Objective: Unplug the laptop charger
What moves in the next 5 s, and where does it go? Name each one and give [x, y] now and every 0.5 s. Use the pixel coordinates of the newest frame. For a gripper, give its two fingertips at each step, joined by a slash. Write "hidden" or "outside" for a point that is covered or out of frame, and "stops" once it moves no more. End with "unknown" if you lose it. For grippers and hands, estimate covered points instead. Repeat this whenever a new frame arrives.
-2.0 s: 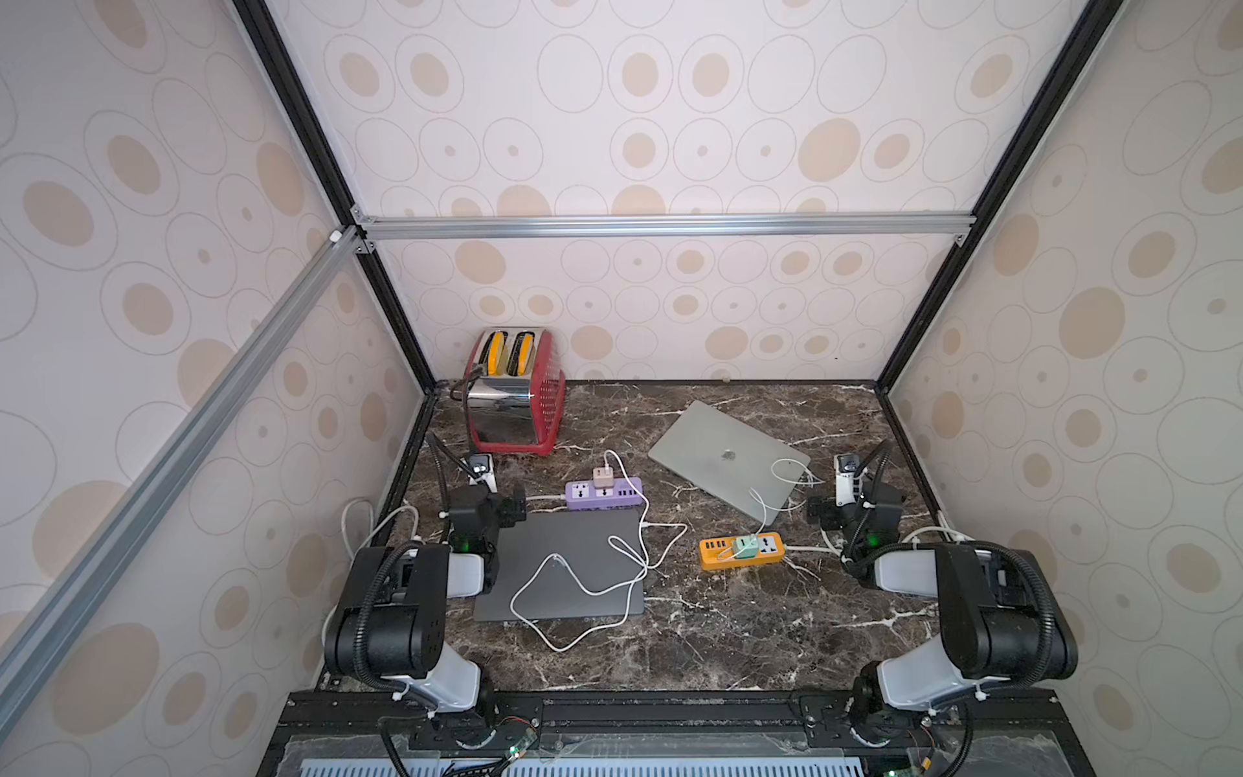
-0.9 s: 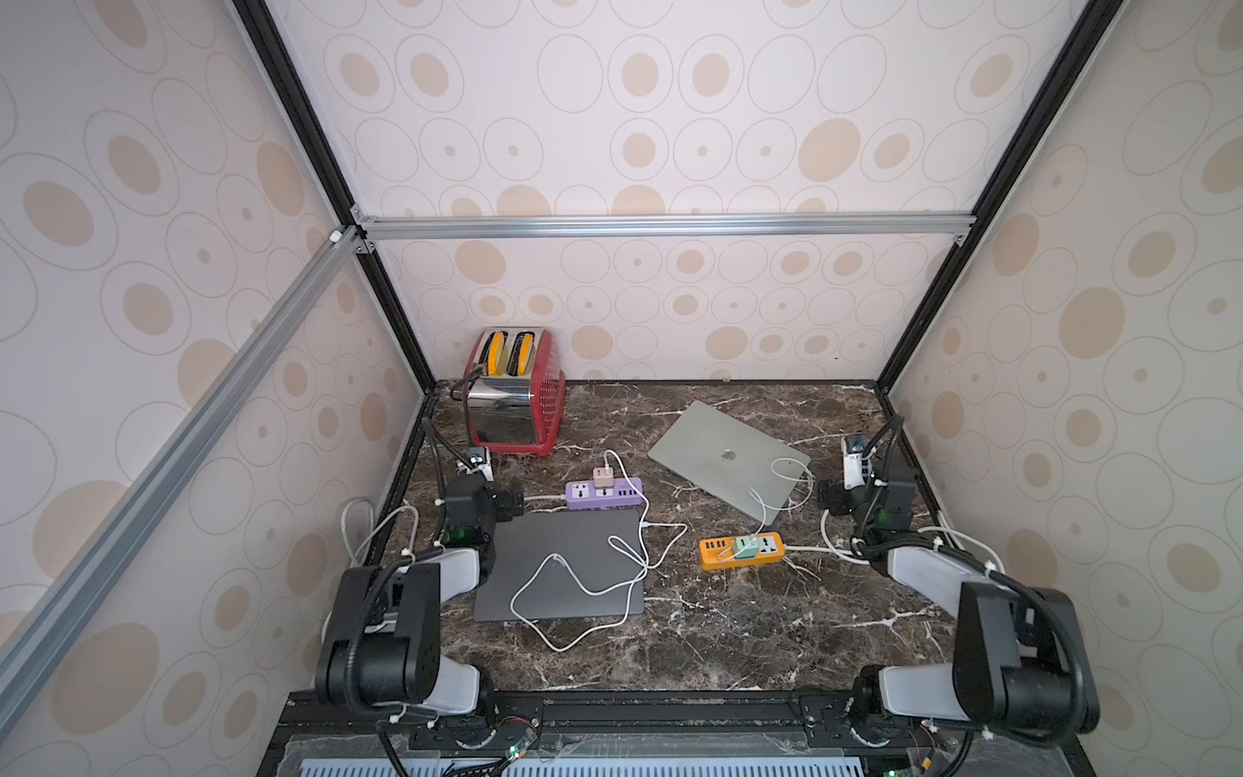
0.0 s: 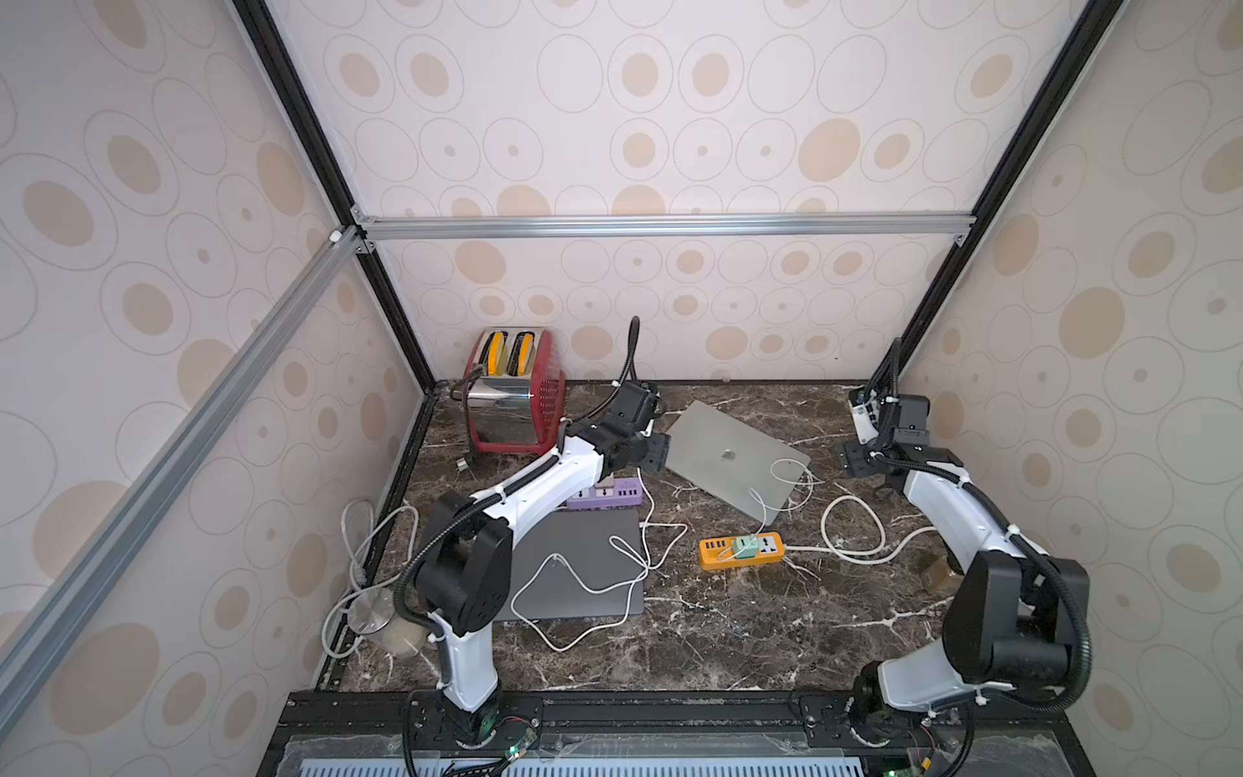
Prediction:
robot's left gripper: [635, 444]/[665, 450] [663, 445]/[689, 451] [666, 469]/[688, 475] [668, 473]/[690, 478] stops
robot's right gripper: [846, 451]/[889, 444] [850, 451]/[874, 450] [828, 456]/[844, 454] [812, 462]/[824, 459] [806, 473]/[815, 469] [808, 476]/[816, 472] [804, 475]/[808, 473] [806, 474]/[808, 473] [808, 475]/[809, 474] [810, 476]/[811, 475] [826, 485]/[827, 484]

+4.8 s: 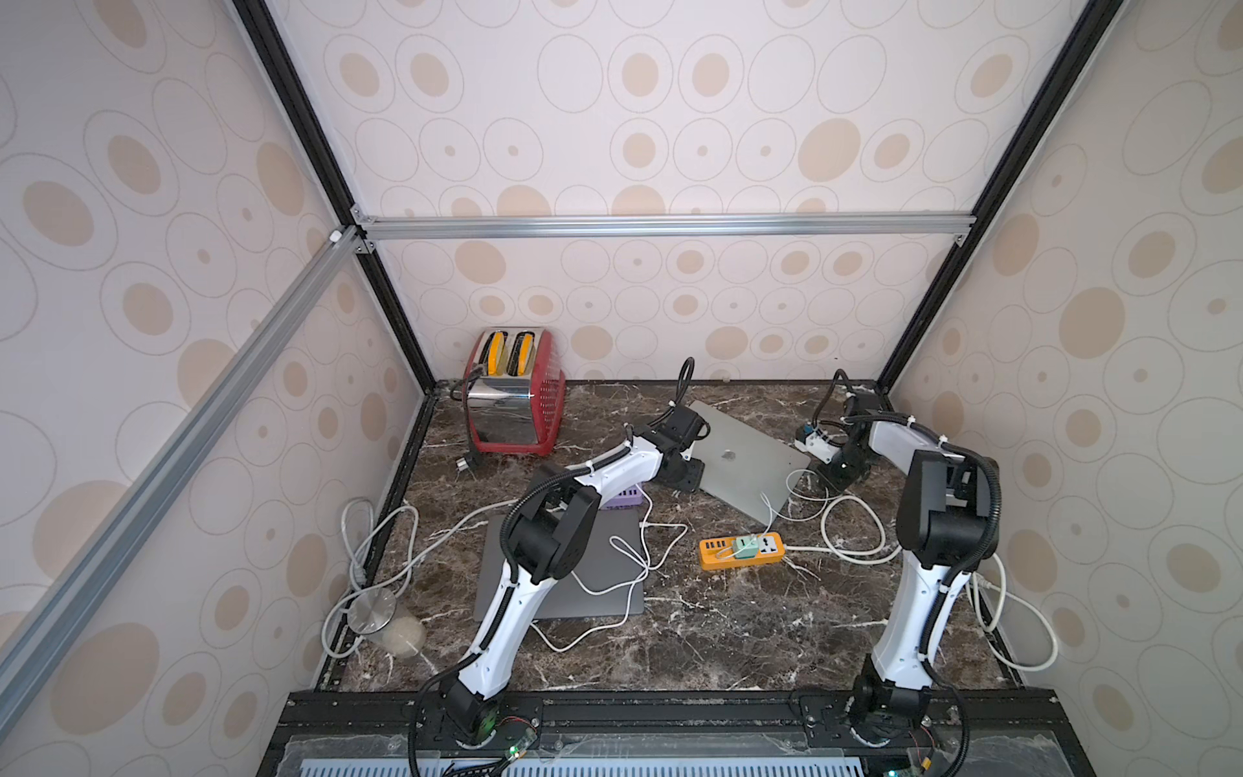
robot's left gripper: [674, 478]/[698, 483] [674, 476]/[699, 481] [694, 490]/[721, 498] [700, 509]/[726, 516] [710, 521]/[735, 527] [712, 531]/[737, 537] stops
robot's right gripper: [821, 486]/[823, 485] [835, 490]/[836, 490] [833, 507]/[845, 505] [824, 476]/[847, 474] [764, 534]/[784, 531] [751, 542]/[771, 538] [749, 544]/[764, 540] [748, 547]/[761, 544] [749, 540]/[762, 538] [750, 537]/[758, 536] [747, 530]/[748, 530]

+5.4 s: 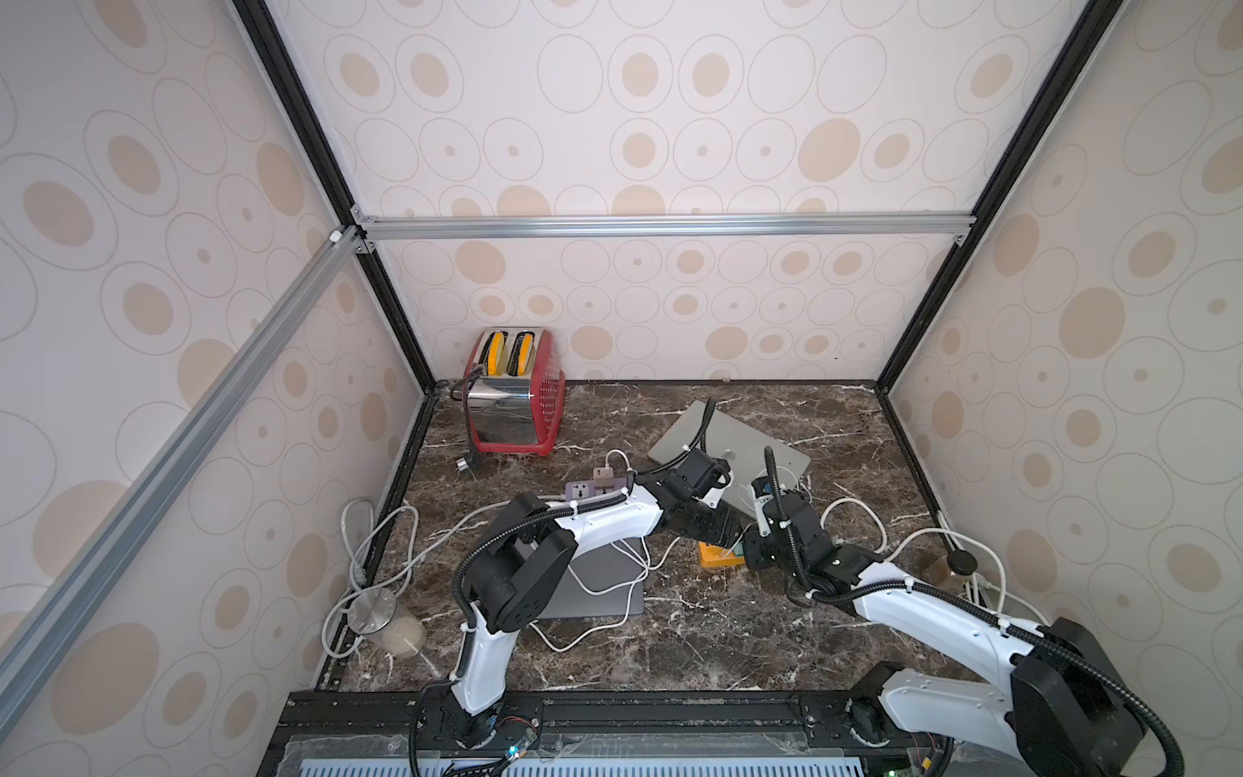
short white charging cable: [787, 501] [779, 500] [773, 504] [770, 508] [769, 510] [771, 515] [790, 504] [814, 485] [839, 466] [843, 474] [846, 479]
robot's left gripper: [717, 533]/[742, 538] [719, 539]/[745, 544] [720, 545]/[746, 552] [718, 542]/[745, 550] [717, 540]/[746, 548] [700, 501]/[741, 513] [676, 482]/[717, 494] [679, 486]/[718, 499] [671, 515]/[709, 525] [683, 498]/[721, 508] [678, 519]/[715, 529]
robot's right gripper: [747, 531]/[748, 531] [751, 538]/[751, 538] [755, 544]/[756, 544] [755, 531]/[756, 530] [759, 520]/[759, 520] [758, 507]/[758, 507] [803, 419]/[804, 419] [866, 381]/[867, 381] [905, 400]/[906, 400] [898, 432]/[899, 431] [862, 469]/[871, 469]

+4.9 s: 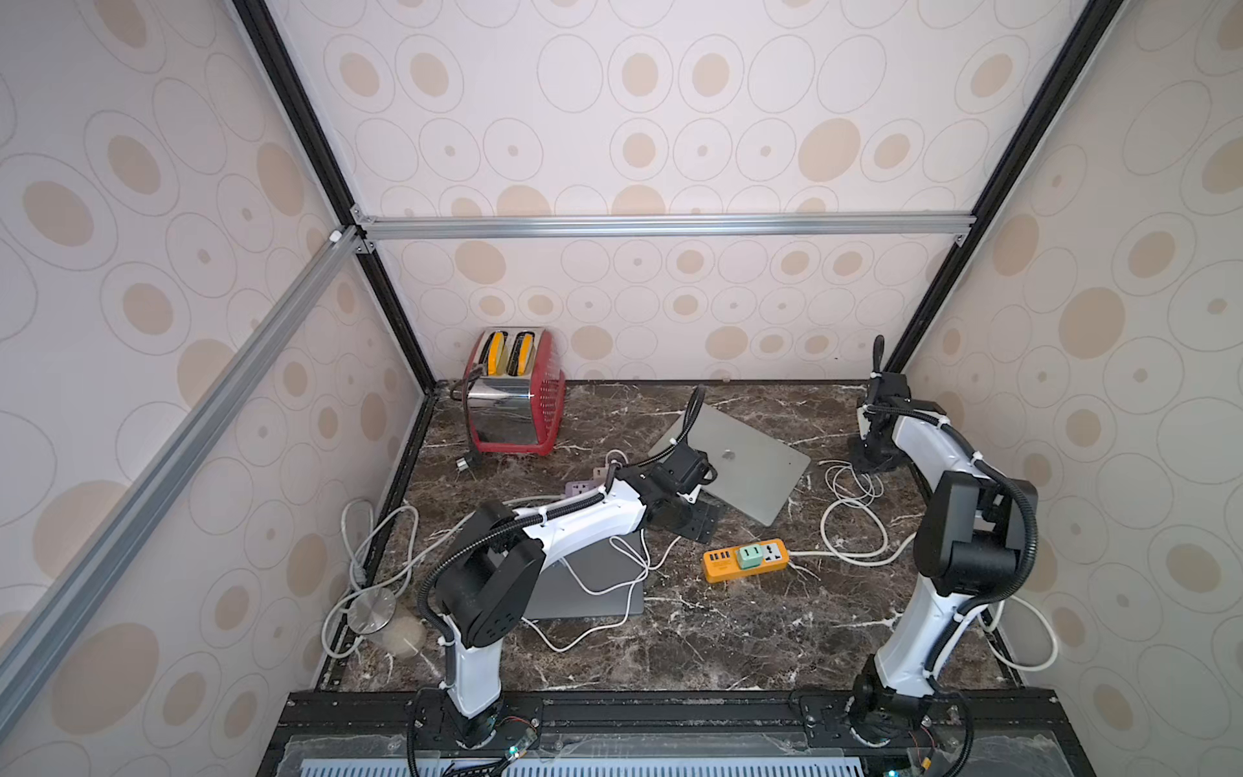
robot's left gripper: [678, 517]/[715, 527] [683, 530]/[719, 540] [687, 545]/[722, 555] [684, 558]/[719, 567] stops
robot's right gripper: [870, 467]/[872, 467] [858, 461]/[883, 463] [811, 484]/[836, 487] [743, 534]/[766, 532] [738, 548]/[762, 545] stops

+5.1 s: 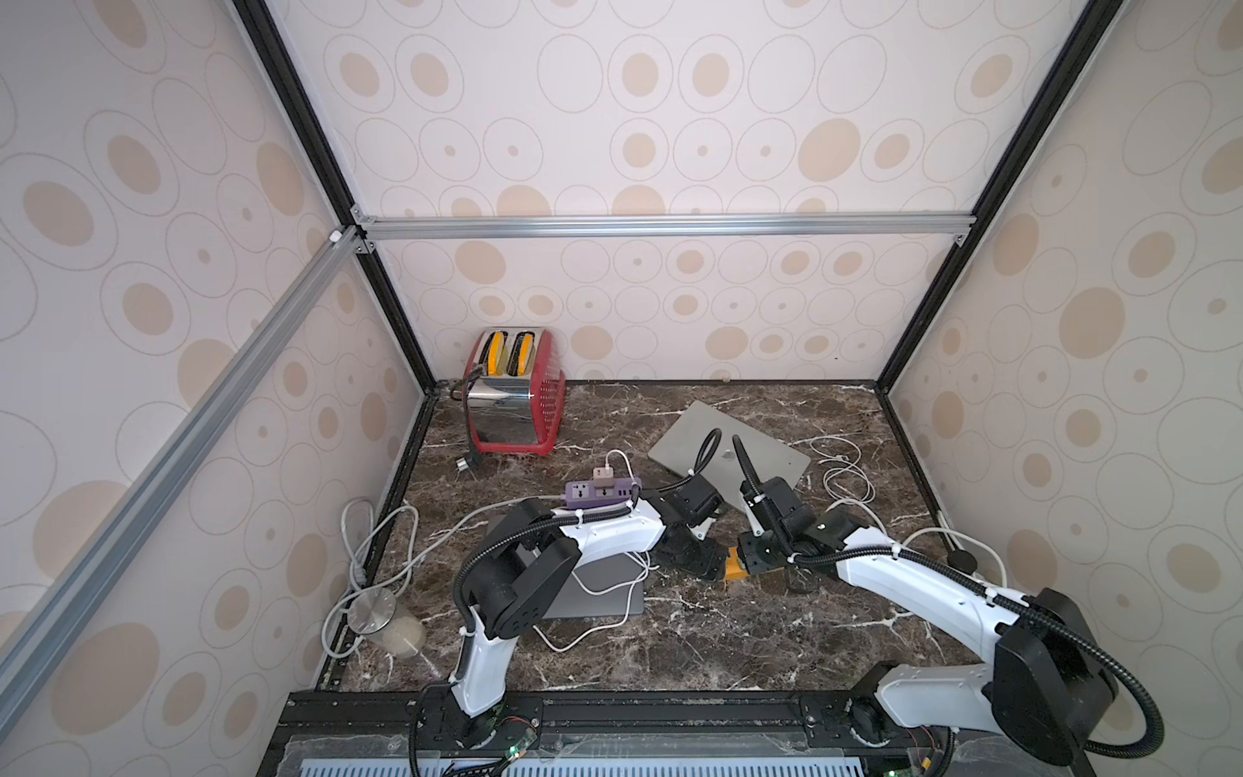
green charger adapter: [754, 556] [754, 556] [754, 556] [753, 556] [752, 556] [765, 547] [796, 532] [827, 533] [848, 529] [846, 532] [841, 540]
robot's left gripper: [687, 566]/[722, 574] [691, 564]/[726, 570] [691, 563]/[727, 568] [691, 561]/[726, 564] [699, 556]/[733, 556] [700, 554]/[735, 555] [686, 553]/[723, 558] [672, 551]/[709, 556] [672, 549]/[710, 555] [688, 525]/[725, 533] [641, 469]/[681, 475]
robot's right gripper: [741, 551]/[759, 549] [741, 550]/[758, 549] [743, 552]/[761, 552] [742, 551]/[759, 550] [743, 548]/[761, 547] [759, 529]/[778, 527] [797, 517]/[816, 518] [828, 512]/[846, 517] [838, 518]/[855, 525] [845, 511]/[857, 516] [826, 467]/[846, 471]

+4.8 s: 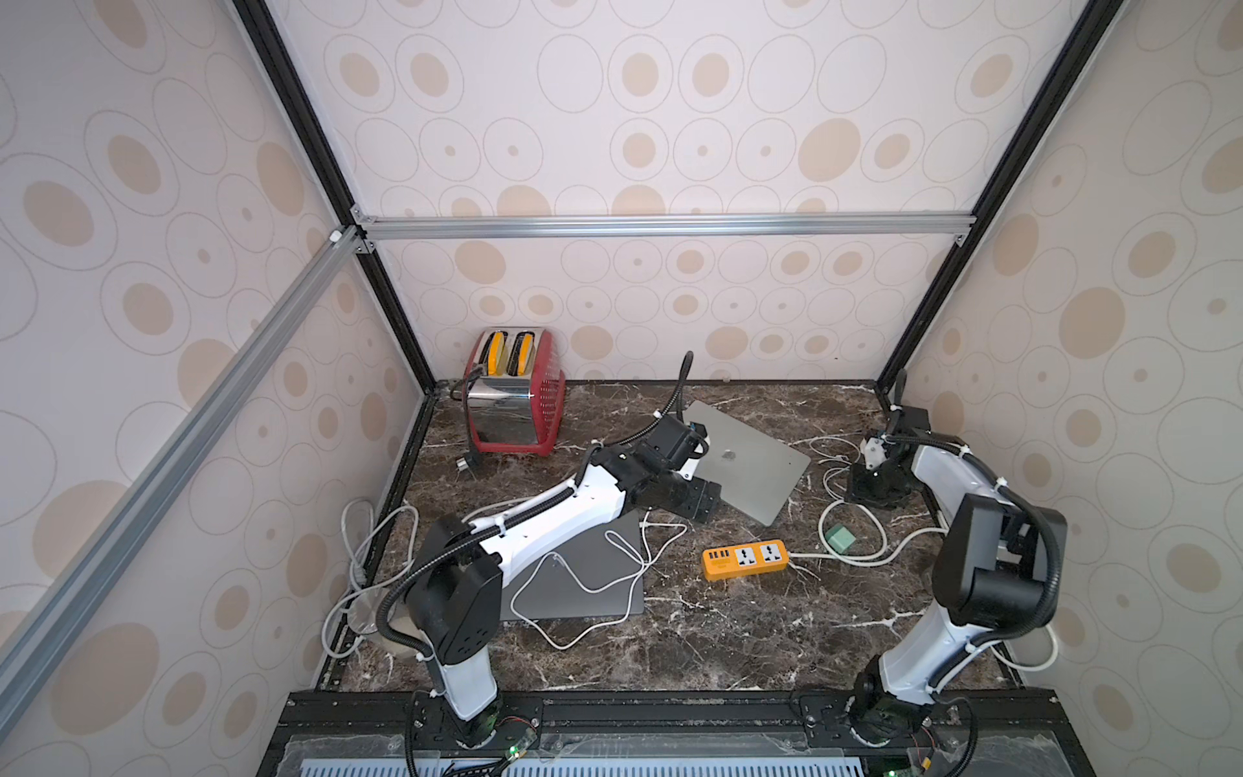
robot's left gripper: [676, 491]/[715, 502] [576, 472]/[614, 470] [561, 524]/[593, 519] [567, 529]/[589, 523] stops
robot's right gripper: [844, 496]/[860, 501] [729, 459]/[747, 456] [685, 497]/[693, 493] [654, 522]/[658, 517] [651, 527]/[654, 523] [647, 530]/[649, 526] [645, 536]/[650, 527] [645, 534]/[649, 527] [648, 530]/[649, 527] [651, 527]/[651, 527] [649, 541]/[655, 526]

